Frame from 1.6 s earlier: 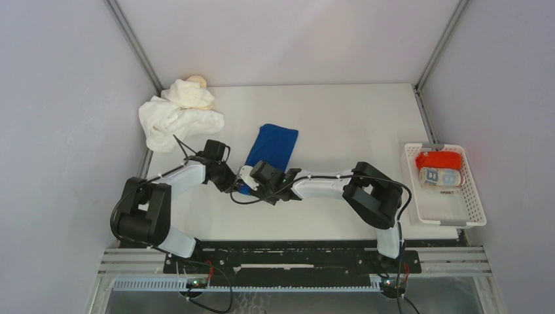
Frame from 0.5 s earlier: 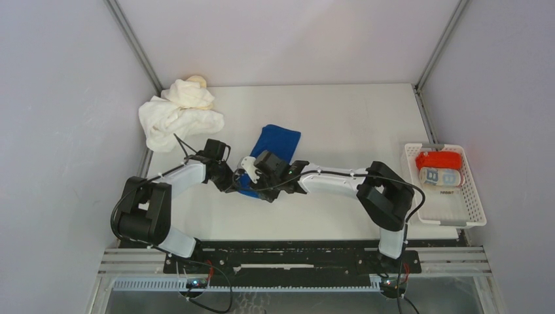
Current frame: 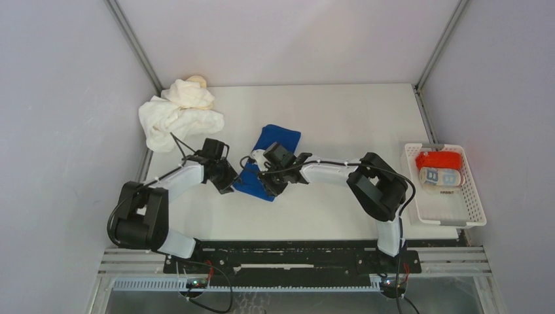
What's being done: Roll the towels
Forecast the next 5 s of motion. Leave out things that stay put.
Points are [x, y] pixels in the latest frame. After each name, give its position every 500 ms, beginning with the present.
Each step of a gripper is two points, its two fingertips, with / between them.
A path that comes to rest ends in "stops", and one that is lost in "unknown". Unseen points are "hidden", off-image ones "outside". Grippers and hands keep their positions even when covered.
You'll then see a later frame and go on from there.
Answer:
robot's left gripper: [233, 189]/[241, 183] [227, 195]/[240, 180] [233, 196]/[240, 185] [238, 191]/[243, 182] [241, 187]/[244, 182] [241, 187]/[244, 182] [240, 188]/[244, 183] [240, 188]/[244, 183] [239, 189]/[244, 182] [229, 188]/[241, 171] [235, 193]/[247, 177]
robot's right gripper: [268, 193]/[270, 191] [269, 192]/[270, 191] [269, 192]/[270, 191] [269, 192]/[270, 192] [268, 192]/[270, 192] [261, 193]/[269, 184] [259, 203]/[264, 190] [261, 201]/[262, 192] [263, 196]/[263, 195] [267, 190]/[267, 190] [268, 187]/[268, 187]

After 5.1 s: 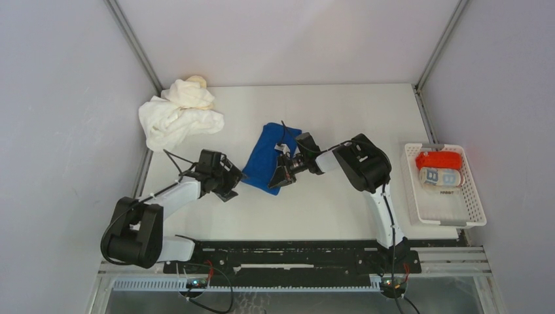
robot's left gripper: [237, 193]/[248, 178] [244, 181]/[246, 178] [240, 184]/[241, 183] [238, 188]/[239, 187] [238, 188]/[239, 187] [234, 187]/[240, 182] [222, 187]/[237, 172] [232, 192]/[245, 177] [241, 187]/[247, 179] [244, 183]/[248, 180] [245, 183]/[248, 180]
robot's right gripper: [268, 187]/[268, 187] [268, 187]/[269, 188] [263, 187]/[268, 183] [254, 201]/[259, 189] [260, 203]/[261, 194] [261, 196]/[261, 196] [262, 193]/[263, 193] [264, 191]/[264, 191] [264, 191]/[264, 191] [264, 186]/[268, 184] [260, 202]/[265, 189]

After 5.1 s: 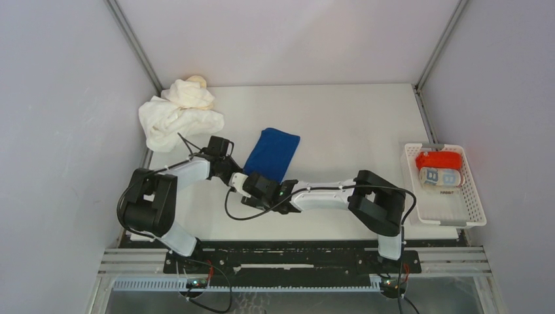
robot's left gripper: [245, 183]/[248, 180] [245, 183]/[249, 180] [245, 183]/[249, 180] [239, 185]/[249, 175] [230, 187]/[243, 171] [239, 192]/[250, 179] [246, 184]/[251, 179] stops

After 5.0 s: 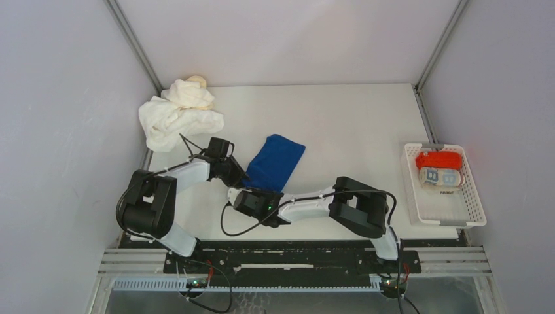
robot's left gripper: [245, 185]/[250, 180] [233, 179]/[245, 165] [232, 189]/[245, 174] [238, 191]/[251, 176] [244, 185]/[255, 172] [246, 183]/[257, 171] [247, 182]/[258, 170] [250, 182]/[260, 169] [241, 187]/[254, 173] [232, 188]/[244, 172] [238, 191]/[251, 176]
robot's right gripper: [266, 198]/[268, 192] [265, 194]/[266, 191] [267, 191]/[269, 191] [267, 192]/[268, 192] [267, 191]/[270, 192] [268, 184]/[279, 177] [265, 196]/[273, 180] [270, 194]/[273, 182] [270, 191]/[272, 186] [266, 194]/[268, 192] [267, 193]/[268, 193]

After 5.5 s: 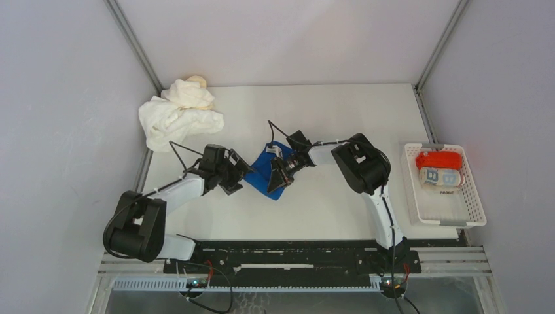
robot's left gripper: [242, 185]/[255, 170] [246, 184]/[255, 174] [250, 182]/[255, 175] [249, 182]/[256, 176] [250, 182]/[256, 176] [249, 183]/[257, 175] [232, 183]/[245, 168] [238, 188]/[250, 172] [245, 181]/[256, 168] [253, 177]/[258, 172] [253, 178]/[258, 173]
robot's right gripper: [267, 193]/[268, 194] [267, 193]/[268, 194] [268, 190]/[274, 186] [263, 198]/[272, 180] [270, 198]/[275, 183] [272, 195]/[274, 188] [271, 192]/[273, 188] [268, 192]/[269, 192] [268, 192]/[269, 193] [268, 189]/[272, 188] [258, 199]/[269, 181]

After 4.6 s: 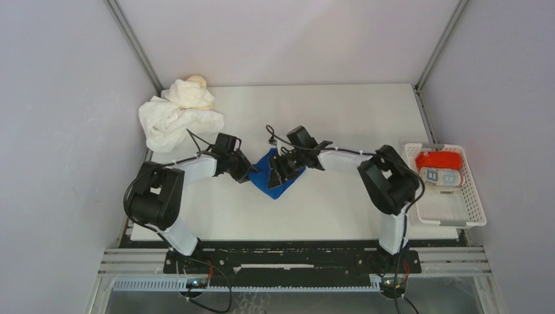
robot's left gripper: [253, 178]/[258, 172] [253, 178]/[258, 173] [253, 178]/[259, 172] [235, 173]/[248, 158] [247, 181]/[260, 167] [252, 179]/[262, 168] [253, 179]/[259, 172] [251, 181]/[258, 174] [251, 181]/[258, 175] [244, 181]/[258, 168] [234, 176]/[247, 161]
robot's right gripper: [268, 188]/[275, 183] [260, 199]/[270, 181] [269, 195]/[273, 185] [273, 187]/[277, 183] [272, 187]/[273, 187] [272, 188]/[273, 189] [274, 186]/[281, 183] [264, 199]/[273, 180] [268, 197]/[272, 182] [270, 191]/[273, 184] [269, 190]/[271, 188]

